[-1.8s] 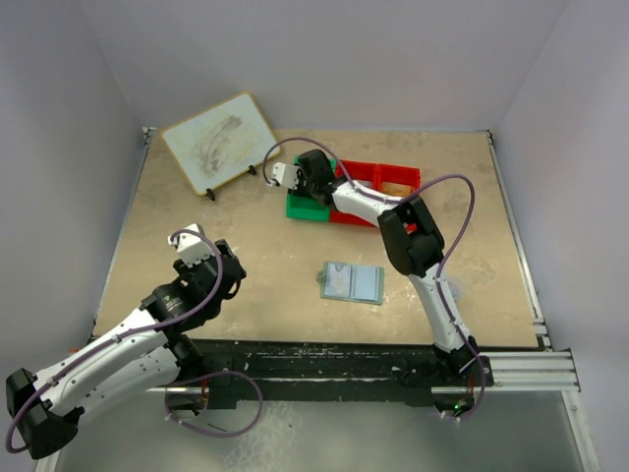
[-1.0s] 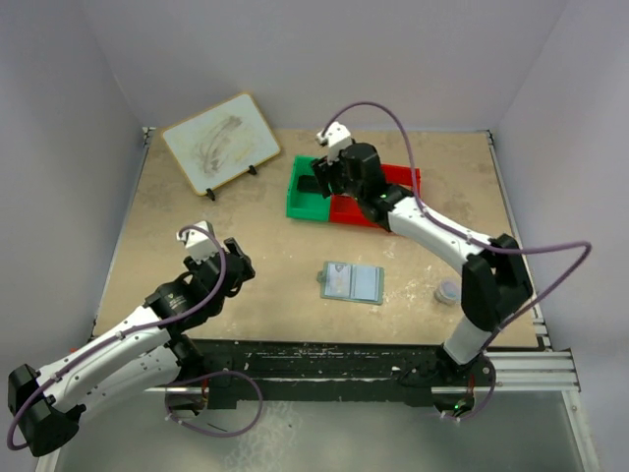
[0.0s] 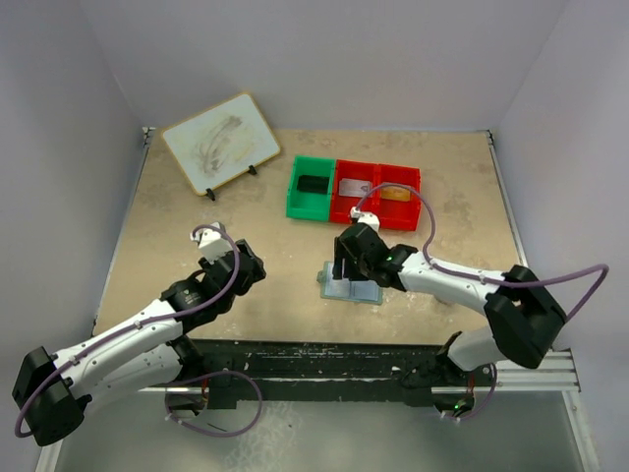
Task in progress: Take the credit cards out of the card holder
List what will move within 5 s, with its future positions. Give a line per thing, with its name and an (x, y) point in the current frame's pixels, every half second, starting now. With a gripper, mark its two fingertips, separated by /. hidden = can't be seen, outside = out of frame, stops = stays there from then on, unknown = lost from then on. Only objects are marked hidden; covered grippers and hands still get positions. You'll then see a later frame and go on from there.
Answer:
green card holder with clear sleeves: (352, 282) (352, 282) (352, 282) (349, 282) (343, 283) (340, 283) stops
silver card with black stripe: (338, 279) (338, 279) (338, 279) (336, 280) (329, 281) stops
robot's left gripper: (238, 270)/(260, 260) (238, 270)/(260, 260) (239, 270)/(260, 261) (246, 270)/(267, 261) (277, 273)/(296, 268) (283, 273)/(301, 269) (283, 274)/(301, 270) (284, 275)/(301, 271) (284, 275)/(301, 271) (294, 278)/(311, 276) (303, 284)/(319, 283)
robot's right gripper: (334, 270)/(355, 270) (326, 275)/(347, 273) (327, 277)/(349, 276) (323, 277)/(341, 277) (316, 277)/(333, 277) (314, 273)/(334, 273) (317, 274)/(333, 274) (312, 273)/(334, 273) (316, 274)/(333, 273) (317, 271)/(331, 272) (316, 268)/(334, 269)

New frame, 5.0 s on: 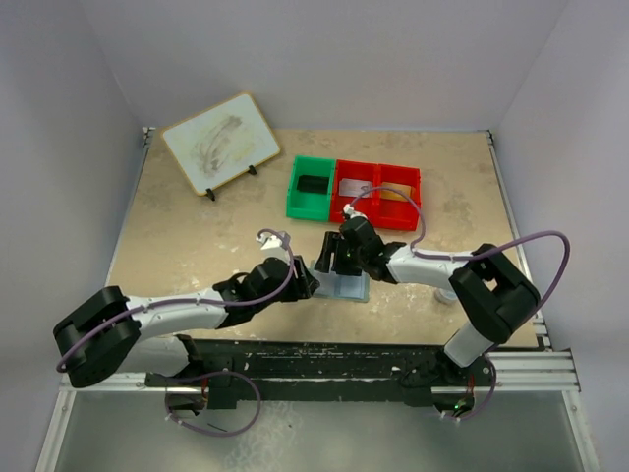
green card holder with clear sleeves: (338, 281) (338, 281) (338, 281) (338, 280) (338, 280) (344, 274) (348, 274) (356, 275) stops
silver card with black stripe: (325, 279) (325, 279) (325, 279) (326, 278) (328, 277) (334, 275) hidden hidden (365, 275) stops
robot's left gripper: (302, 283)/(318, 282) (289, 275)/(305, 273) (296, 281)/(312, 279) (307, 284)/(323, 283) (319, 284)/(332, 284) (331, 284)/(336, 284) (345, 276)/(353, 276) (354, 279)/(367, 280) (358, 280)/(372, 282) (345, 270)/(360, 271) (347, 272)/(358, 271)
robot's right gripper: (316, 268)/(335, 269) (313, 269)/(333, 269) (315, 270)/(332, 271) (316, 270)/(330, 271) (317, 269)/(330, 271) (320, 265)/(338, 267) (356, 256)/(377, 262) (368, 261)/(389, 269) (390, 252)/(412, 264) (374, 254)/(385, 257) (368, 265)/(374, 267)

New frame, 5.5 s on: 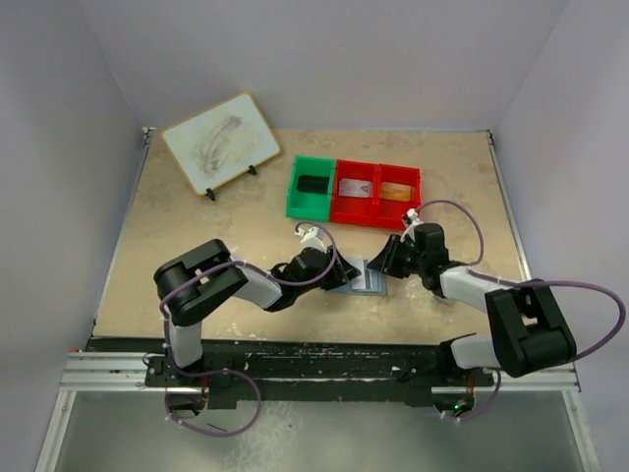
silver card with black stripe: (363, 274) (361, 274) (359, 275) (353, 275) (352, 276) (350, 277) (350, 278) (350, 278) (349, 278) stops
robot's left gripper: (351, 275)/(359, 272) (355, 275)/(358, 273) (353, 276)/(354, 276) (347, 278)/(348, 277) (343, 280)/(344, 279) (344, 279)/(345, 279) (344, 281)/(348, 280) (347, 281)/(352, 279) (348, 282)/(350, 281) (342, 281)/(343, 280) (345, 277)/(346, 277)
robot's right gripper: (368, 266)/(372, 267) (367, 266)/(371, 267) (367, 266)/(371, 267) (367, 266)/(372, 267) (367, 268)/(373, 269) (358, 267)/(365, 268) (354, 274)/(361, 275) stops

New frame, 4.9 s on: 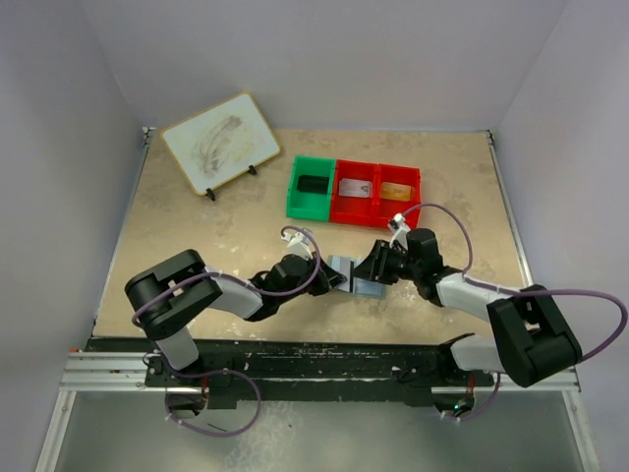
silver card with black stripe: (345, 276) (344, 276) (346, 276) (347, 274) (348, 267) (348, 262) (349, 261) (349, 261) (355, 274) stops
robot's left gripper: (345, 278)/(346, 278) (343, 278)/(344, 277) (343, 279)/(344, 278) (345, 275)/(346, 275) (347, 270)/(348, 269) (351, 266)/(351, 266) (350, 264)/(350, 264) (347, 266)/(350, 264) (332, 275)/(339, 272) (344, 277)/(350, 275) (350, 281)/(351, 281)
robot's right gripper: (351, 272)/(359, 274) (346, 272)/(354, 275) (348, 275)/(356, 280) (347, 274)/(352, 278) (350, 270)/(352, 271) (352, 259)/(354, 261) (352, 260)/(352, 260) (353, 260)/(353, 260) (359, 272)/(359, 272) stops

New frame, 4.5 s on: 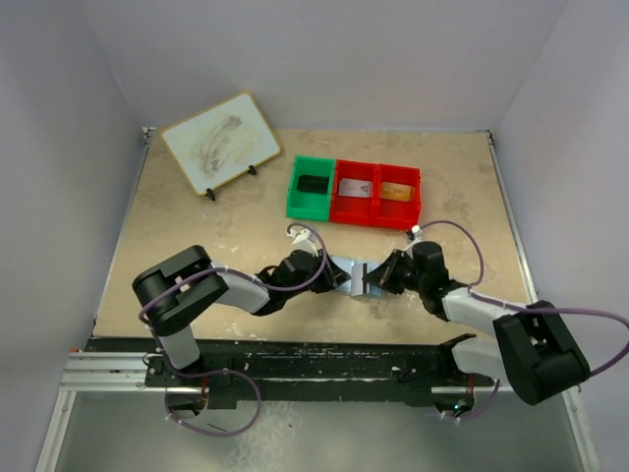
silver card with black stripe: (360, 278) (358, 275) (358, 275) (360, 272) (365, 256) hidden hidden hidden hidden hidden hidden
robot's left gripper: (344, 278)/(349, 276) (350, 281)/(351, 281) (351, 281)/(352, 281) (351, 282)/(353, 282) (343, 268)/(347, 267) (281, 255)/(300, 251) (261, 266)/(284, 262) (251, 265)/(275, 261) (247, 266)/(272, 262) (245, 265)/(270, 262) (242, 265)/(267, 262)
robot's right gripper: (363, 277)/(363, 277) (360, 274)/(360, 274) (359, 271)/(359, 271) (359, 274)/(359, 274) (368, 243)/(368, 243) (371, 216)/(371, 216) (366, 189)/(366, 189) (351, 189)/(351, 189) (354, 185)/(354, 185) (353, 181)/(353, 181) (355, 188)/(355, 186)

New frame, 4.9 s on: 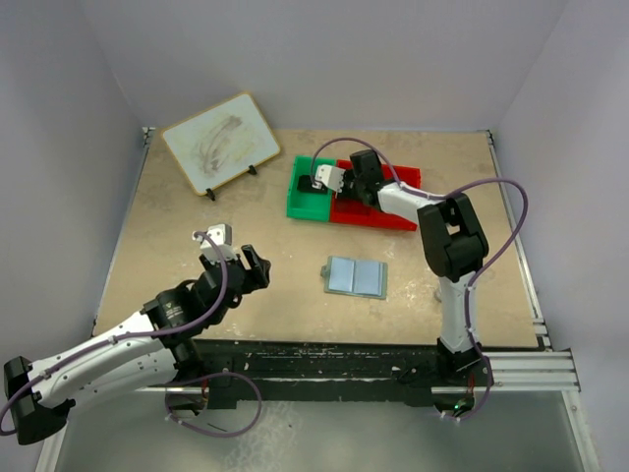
robot's left gripper: (243, 266)/(268, 262) (242, 265)/(267, 261) (242, 266)/(267, 262) (242, 266)/(267, 262) (242, 266)/(268, 263) (245, 267)/(270, 263) (245, 267)/(270, 262) (245, 267)/(270, 263) (248, 267)/(273, 263) (252, 267)/(276, 263) (228, 253)/(255, 243)
robot's right gripper: (355, 187)/(355, 186) (355, 197)/(356, 188) (354, 197)/(357, 182) (355, 190)/(358, 178) (351, 191)/(357, 175) (341, 178)/(353, 168) (328, 193)/(344, 190) (327, 208)/(343, 205) (320, 219)/(334, 214) (335, 222)/(352, 214) (384, 211)/(418, 206)

